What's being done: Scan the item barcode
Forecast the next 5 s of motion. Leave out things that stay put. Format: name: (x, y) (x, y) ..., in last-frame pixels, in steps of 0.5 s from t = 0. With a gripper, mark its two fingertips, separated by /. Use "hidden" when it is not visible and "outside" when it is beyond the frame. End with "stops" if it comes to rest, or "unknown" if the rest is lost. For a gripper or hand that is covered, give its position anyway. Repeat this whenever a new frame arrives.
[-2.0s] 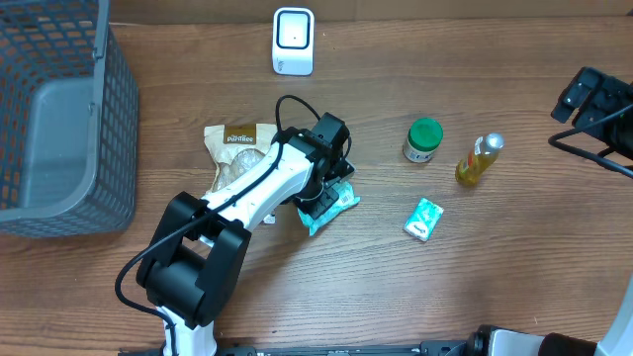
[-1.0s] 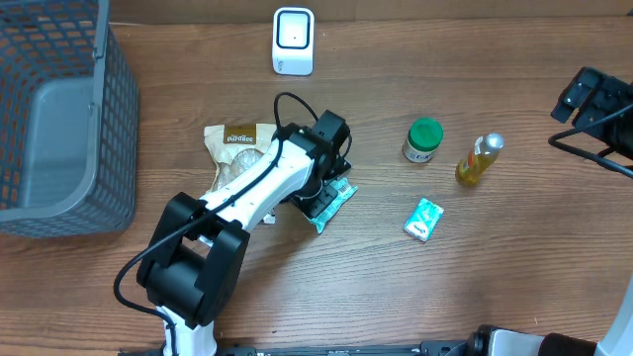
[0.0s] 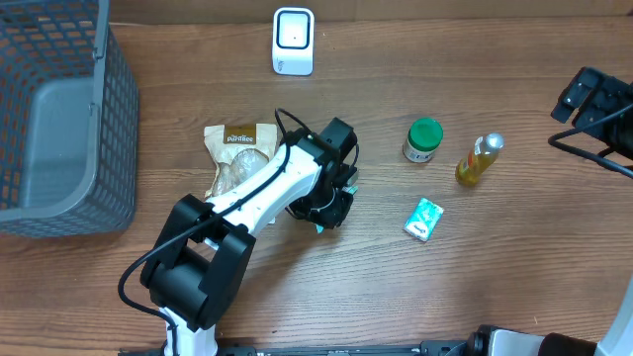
teal snack packet: (326, 203) (327, 201) (327, 200) (327, 200) (327, 200) (332, 198) (335, 199) (337, 200) (336, 200) (343, 193) (322, 175)
robot's left gripper: (330, 226)/(330, 226) (311, 217)/(311, 217) (312, 191)/(325, 194) (290, 184)/(313, 190) (297, 188)/(318, 195) (299, 188)/(318, 194) (304, 199)/(319, 203) (303, 196)/(324, 201) (316, 202)/(317, 203) (324, 195)/(325, 195) (302, 186)/(303, 186)

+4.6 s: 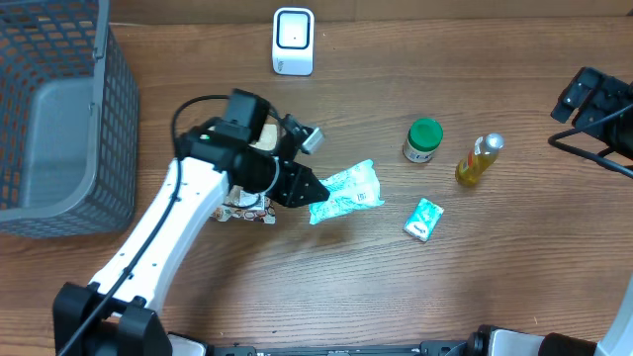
teal snack packet: (345, 192) (316, 171) (261, 2) hidden (263, 8) (270, 12) (278, 17) (289, 27) (311, 133) (361, 185) (371, 197)
robot's left gripper: (322, 194)/(323, 195) (289, 172)/(290, 172) outside outside outside/(266, 1) (265, 15)/(265, 16) (273, 22)/(274, 23) (277, 35)/(281, 39) (302, 127)/(303, 127) (344, 182)/(357, 182) (339, 181)/(357, 183)

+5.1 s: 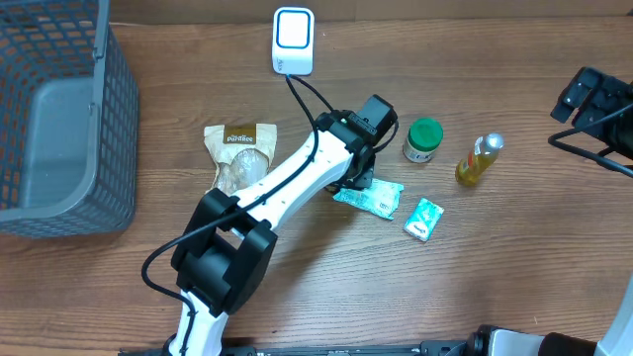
teal snack packet: (371, 197) (382, 196) stops
beige and brown food pouch: (240, 173) (240, 173) (240, 173) (240, 173) (240, 173) (240, 173) (252, 171) (264, 170) stops
robot's left gripper: (335, 177)/(350, 178) (333, 186)/(338, 187) (339, 225)/(344, 225) (276, 182)/(279, 182) (196, 172)/(230, 164) (199, 172)/(234, 163) (230, 190)/(259, 180) (242, 189)/(266, 179) (227, 175)/(255, 160) (234, 177)/(256, 165) (230, 177)/(249, 167)

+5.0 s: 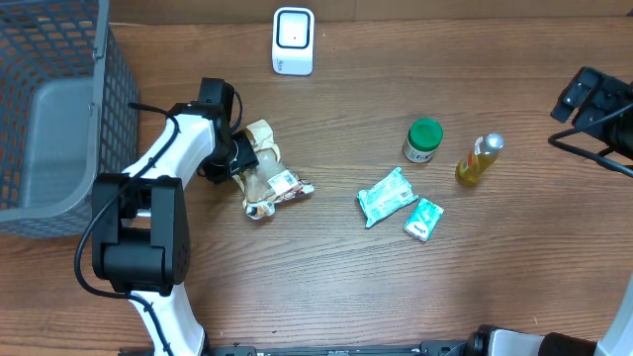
beige and brown food pouch: (266, 171) (259, 170) (267, 159) (284, 166) (276, 134) (259, 54) hidden (276, 9) (281, 12) (295, 29) (315, 100)
robot's left gripper: (230, 177)/(249, 167) (232, 171)/(235, 170) (238, 139)/(240, 138) (267, 155)/(268, 155) (243, 135)/(245, 135) outside outside outside outside (303, 2)/(303, 2) (320, 85)/(320, 85)

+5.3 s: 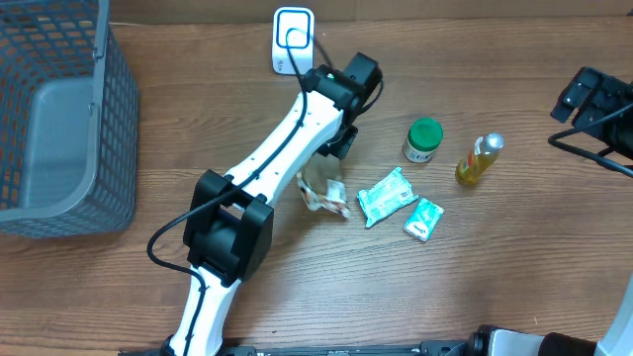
beige and brown food pouch: (322, 175) (336, 189) (331, 185) (331, 200) (331, 207) stops
robot's left gripper: (318, 144)/(318, 144) (321, 166)/(340, 170) (321, 154)/(354, 159) (321, 180)/(353, 188) (314, 163)/(347, 170) (263, 118)/(301, 119) (163, 114)/(215, 95) (153, 116)/(205, 96) stops

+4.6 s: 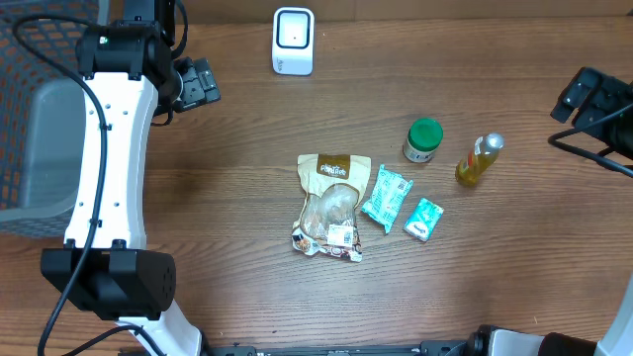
robot's right gripper: (567, 99)/(631, 130) (567, 99)/(631, 130) (563, 98)/(628, 128) (554, 126)/(631, 150) (560, 146)/outside (534, 192)/(607, 207) (476, 204)/(533, 202) (473, 192)/(532, 172) (461, 201)/(516, 182) (439, 204)/(485, 196) (437, 206)/(488, 194)

